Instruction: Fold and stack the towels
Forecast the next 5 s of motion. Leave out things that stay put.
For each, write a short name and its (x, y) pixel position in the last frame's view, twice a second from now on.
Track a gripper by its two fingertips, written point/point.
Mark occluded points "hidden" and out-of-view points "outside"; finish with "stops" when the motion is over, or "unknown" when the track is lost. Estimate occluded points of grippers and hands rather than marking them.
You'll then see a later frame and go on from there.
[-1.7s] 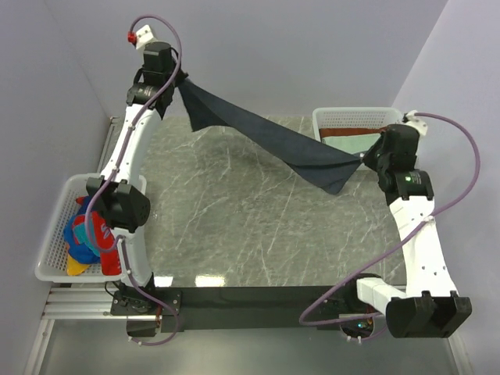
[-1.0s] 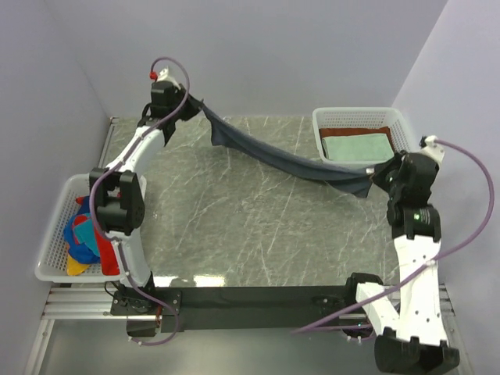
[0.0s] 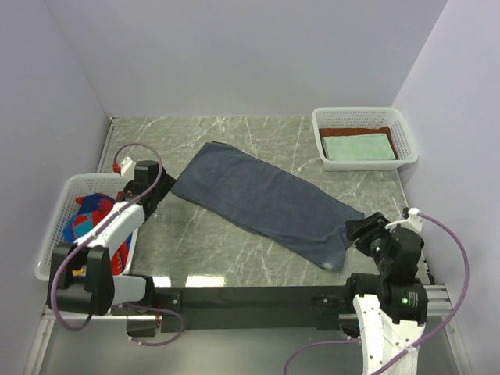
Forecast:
dark blue towel: (266, 203) (266, 203) (266, 203) (263, 208) (250, 219) (247, 222) (247, 222) (245, 229) (249, 233) (255, 237) (259, 241)
robot's left gripper: (161, 191)/(171, 178) (173, 174)/(187, 161) (199, 193)/(211, 186) (198, 192)/(210, 186) (183, 169)/(197, 161) (184, 159)/(205, 149) (196, 192)/(220, 184) (204, 187)/(227, 179) (232, 186)/(250, 184) (264, 203)/(283, 206) (238, 200)/(259, 199)
robot's right gripper: (347, 221)/(358, 229) (335, 212)/(350, 219) (306, 233)/(315, 235) (285, 251)/(294, 250) (214, 277)/(222, 273) (268, 225)/(277, 224) (287, 241)/(295, 240) (284, 262)/(291, 261) (286, 253)/(296, 253) (299, 228)/(317, 232) (297, 227)/(310, 228)

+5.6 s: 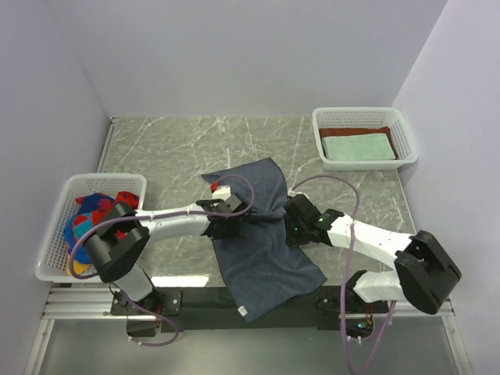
dark blue towel: (259, 241) (250, 223) (251, 212) (251, 212) (251, 212) (251, 212) (251, 214) (250, 225) (250, 229) stops
robot's left gripper: (221, 235)/(233, 233) (211, 204)/(226, 202) (207, 189)/(231, 187) (197, 250)/(220, 246) (200, 257)/(220, 254) (205, 257)/(213, 255) (207, 259)/(207, 259) (194, 279)/(206, 278) (196, 237)/(219, 231) (215, 160)/(229, 154) (219, 168)/(230, 164)
robot's right gripper: (287, 242)/(291, 241) (285, 227)/(289, 228) (287, 217)/(295, 218) (290, 253)/(300, 252) (286, 266)/(295, 265) (290, 266)/(291, 266) (293, 267)/(293, 267) (291, 294)/(293, 293) (286, 241)/(302, 239) (288, 173)/(293, 173) (275, 175)/(280, 175)

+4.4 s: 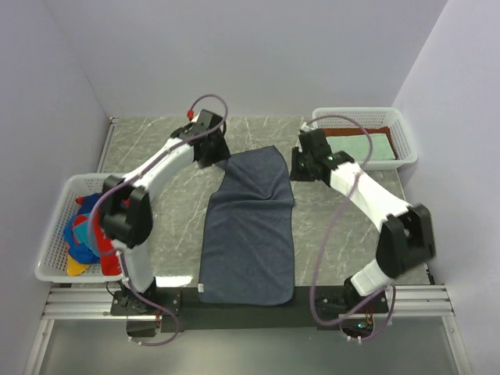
robot's left gripper: (212, 165)/(227, 159) (219, 167)/(231, 163) (212, 182)/(221, 178) (203, 196)/(212, 192) (194, 179)/(218, 172) (182, 182)/(207, 179) (185, 182)/(210, 180) (192, 181)/(217, 180) (212, 153)/(228, 153) (217, 159)/(227, 160) (221, 163)/(228, 164)
robot's right gripper: (290, 177)/(296, 178) (275, 173)/(281, 173) (277, 182)/(281, 182) (288, 200)/(291, 200) (292, 174)/(302, 174) (290, 166)/(298, 165) (290, 166)/(294, 165) stops

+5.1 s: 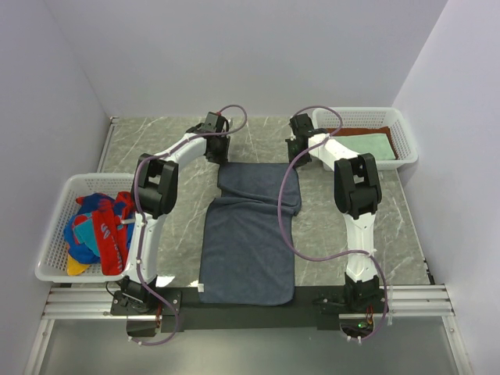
dark blue towel: (251, 236) (251, 232) (251, 210) (252, 179) (252, 194) (252, 206) (252, 212) stops
robot's left gripper: (222, 164)/(227, 164) (222, 161)/(222, 161) (213, 112)/(213, 112) (206, 99)/(206, 99) (204, 120)/(204, 120) (200, 157)/(200, 157) (200, 194)/(200, 194) (203, 217)/(203, 217) (204, 227)/(204, 227) (207, 222)/(207, 222) (204, 206)/(204, 206)
robot's right gripper: (294, 167)/(294, 167) (295, 164)/(295, 164) (298, 114)/(298, 114) (296, 92)/(296, 92) (298, 129)/(298, 129) (298, 164)/(298, 164) (300, 195)/(300, 195) (300, 215)/(300, 215) (297, 228)/(297, 228) (299, 214)/(299, 214) (303, 204)/(303, 204)

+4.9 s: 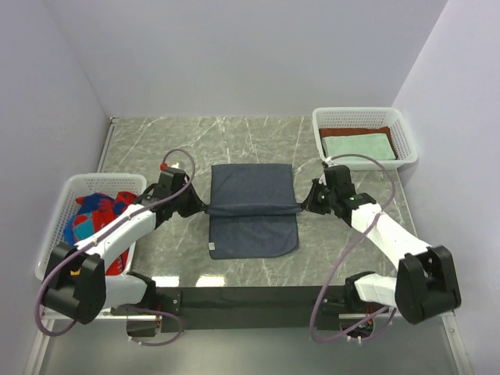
dark blue towel: (253, 212) (253, 213) (253, 214) (253, 215) (253, 215) (253, 215) (252, 216) (252, 216) (252, 210) (249, 199) (248, 198)
robot's left gripper: (205, 207)/(205, 207) (203, 211)/(203, 211) (205, 234)/(205, 234) (190, 234)/(207, 227) (185, 222)/(204, 217) (184, 220)/(203, 215) (188, 218)/(206, 213) (212, 190)/(227, 185) (223, 170)/(235, 165) (213, 167)/(229, 158) (194, 195)/(211, 186)
robot's right gripper: (303, 206)/(303, 206) (303, 211)/(303, 211) (301, 232)/(301, 232) (293, 226)/(307, 227) (258, 230)/(271, 222) (251, 243)/(261, 233) (266, 233)/(271, 230) (280, 201)/(285, 201) (276, 177)/(282, 178) (281, 167)/(286, 168) (273, 214)/(278, 215)

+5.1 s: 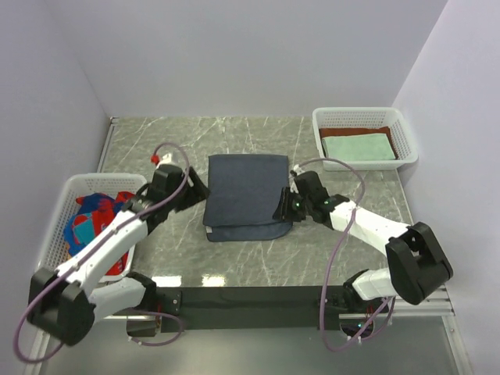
robot's left gripper: (193, 199)/(210, 191) (188, 223)/(203, 214) (196, 225)/(206, 219) (203, 225)/(208, 222) (206, 224)/(207, 224) (207, 223)/(207, 223) stops
robot's right gripper: (273, 217)/(278, 217) (282, 234)/(285, 236) (285, 233)/(288, 235) (284, 233)/(287, 235) (285, 231)/(291, 234) (286, 213)/(297, 220) (289, 205)/(299, 211) (280, 206)/(287, 210) (284, 222)/(289, 224) (287, 216)/(294, 220) (288, 220)/(295, 226)

